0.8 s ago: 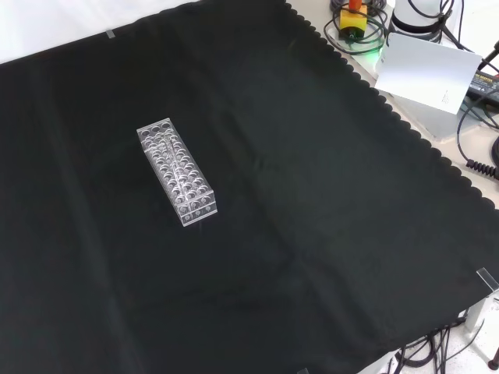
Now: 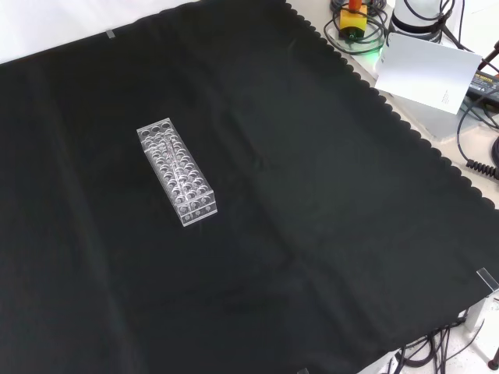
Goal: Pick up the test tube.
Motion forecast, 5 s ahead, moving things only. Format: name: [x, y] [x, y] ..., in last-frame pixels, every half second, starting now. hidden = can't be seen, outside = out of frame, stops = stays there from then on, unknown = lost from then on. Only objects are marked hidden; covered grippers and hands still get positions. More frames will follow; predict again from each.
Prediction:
robot's hand: outside outside outside [180, 24] [164, 63] [159, 110] [171, 133] [175, 146] [173, 149] stops

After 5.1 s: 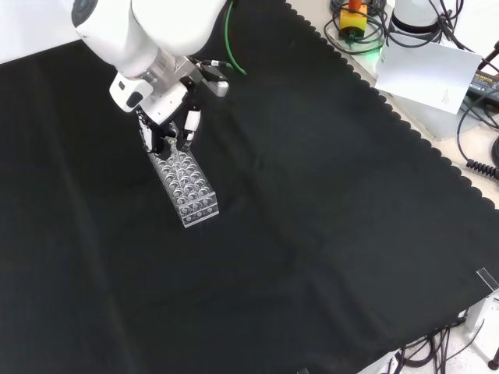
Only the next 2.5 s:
clear glass test tube: [177, 165] [176, 166] [174, 163] [170, 154] [165, 143] [159, 125]
robot's hand: [177, 152] [176, 154] [171, 149] [168, 140] [163, 128] [157, 109]

